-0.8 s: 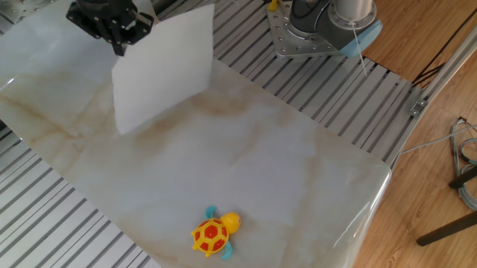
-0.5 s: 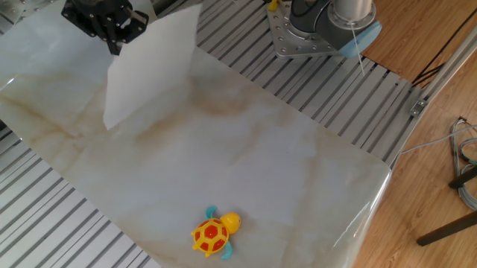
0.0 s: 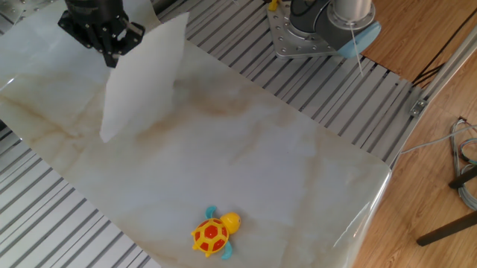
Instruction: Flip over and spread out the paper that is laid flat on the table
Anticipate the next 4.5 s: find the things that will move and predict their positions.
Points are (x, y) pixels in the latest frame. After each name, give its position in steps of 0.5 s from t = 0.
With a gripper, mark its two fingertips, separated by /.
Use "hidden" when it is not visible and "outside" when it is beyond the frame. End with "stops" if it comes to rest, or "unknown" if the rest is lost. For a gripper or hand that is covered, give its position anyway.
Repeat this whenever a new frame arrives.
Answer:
white sheet of paper: (143, 77) (145, 90) (154, 153) (162, 201) (164, 206) stops
gripper: (112, 59)/(112, 59) (126, 78)/(86, 70) (132, 88)/(86, 82) (131, 90)/(87, 85) (126, 89)/(94, 85) (125, 87)/(102, 84) (117, 73)/(116, 73) (123, 59)/(122, 59) (121, 53)/(121, 53) (121, 53)/(121, 53)

